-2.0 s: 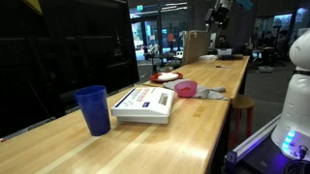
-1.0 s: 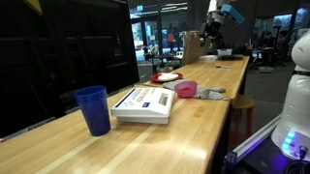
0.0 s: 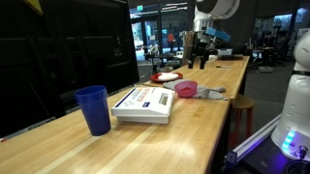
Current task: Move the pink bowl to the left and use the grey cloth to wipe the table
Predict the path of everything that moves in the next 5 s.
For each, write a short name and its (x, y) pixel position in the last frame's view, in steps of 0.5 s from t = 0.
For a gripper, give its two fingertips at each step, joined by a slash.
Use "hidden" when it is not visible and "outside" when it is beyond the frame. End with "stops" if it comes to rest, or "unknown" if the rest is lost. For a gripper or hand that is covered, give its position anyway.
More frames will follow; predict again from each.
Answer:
pink bowl: (186, 89) (186, 89) (186, 89) (186, 89) (186, 89) (189, 89) (188, 87) (189, 72) (197, 69) (201, 71) (202, 73)
gripper: (201, 70)/(191, 69) (199, 74)/(188, 76) (200, 78)/(190, 81) (200, 80)/(191, 83) (199, 85)/(194, 86) (196, 85)/(196, 85) (195, 82)/(195, 82) (196, 68)/(195, 68) (207, 66)/(206, 66) (209, 68)/(209, 68) (211, 70)/(210, 70)

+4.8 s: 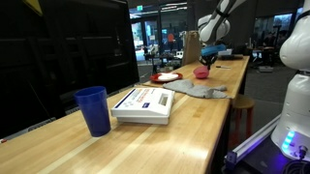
gripper: (209, 69)/(209, 69) (213, 71)/(211, 72) (213, 72)/(203, 75) (213, 71)/(201, 74) (208, 66)/(197, 70) (195, 52)/(184, 55) (194, 58)/(185, 58) (203, 70)/(196, 71) (209, 78)/(203, 79) (214, 79)/(205, 80) (212, 81)/(201, 83)

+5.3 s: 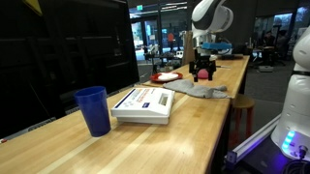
gripper: (210, 81)/(197, 82) (206, 80)/(191, 81) (206, 81)/(191, 81) (200, 85)/(184, 82) (195, 92)/(179, 87) (194, 94)/(179, 90) (191, 89)/(176, 85) (194, 85)/(180, 82) (197, 86)/(183, 83) (200, 90)/(185, 87) (202, 91)/(188, 89)

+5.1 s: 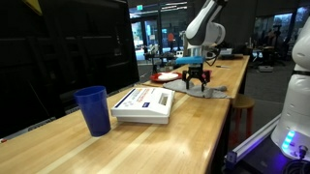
grey cloth: (196, 89) (196, 89) (196, 89) (196, 89) (198, 88) (200, 87) (201, 85) (201, 84) (197, 86) (191, 90) (189, 96)
gripper: (202, 91)/(188, 89) (197, 92)/(191, 91) (193, 92)/(193, 92) (196, 92)/(195, 92) (198, 91)/(197, 91) (200, 89)/(200, 89) (203, 87)/(203, 87) (205, 86)/(204, 86) (196, 89)/(195, 89) (190, 93)/(189, 92) (180, 100)/(180, 99)

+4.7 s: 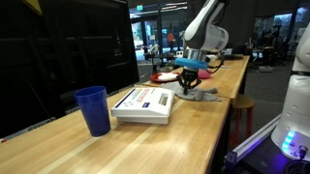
grey cloth: (188, 92) (189, 99) (190, 105) (192, 109) (194, 111) (196, 112) (199, 109) (204, 101) (209, 96) (213, 90) (215, 89)
gripper: (185, 95)/(184, 95) (179, 101)/(178, 101) (178, 105)/(178, 105) (179, 110)/(178, 110) (180, 113)/(179, 113) (180, 114)/(180, 113) (185, 111)/(185, 111) (196, 104)/(195, 104) (204, 98)/(203, 97) (216, 91)/(216, 91) (229, 87)/(228, 87)

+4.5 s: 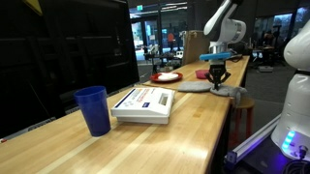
grey cloth: (214, 89) (215, 89) (217, 88) (215, 90) (211, 95) (206, 99) (203, 103) (201, 106) (199, 110) (197, 113) (196, 116)
gripper: (217, 91)/(216, 91) (229, 87)/(229, 87) (226, 87)/(225, 87) (215, 91)/(215, 91) (209, 96)/(208, 96) (203, 102)/(202, 102) (198, 107)/(197, 108) (190, 111)/(190, 111) (186, 113)/(185, 114) (182, 117)/(181, 117) (181, 120)/(180, 120)

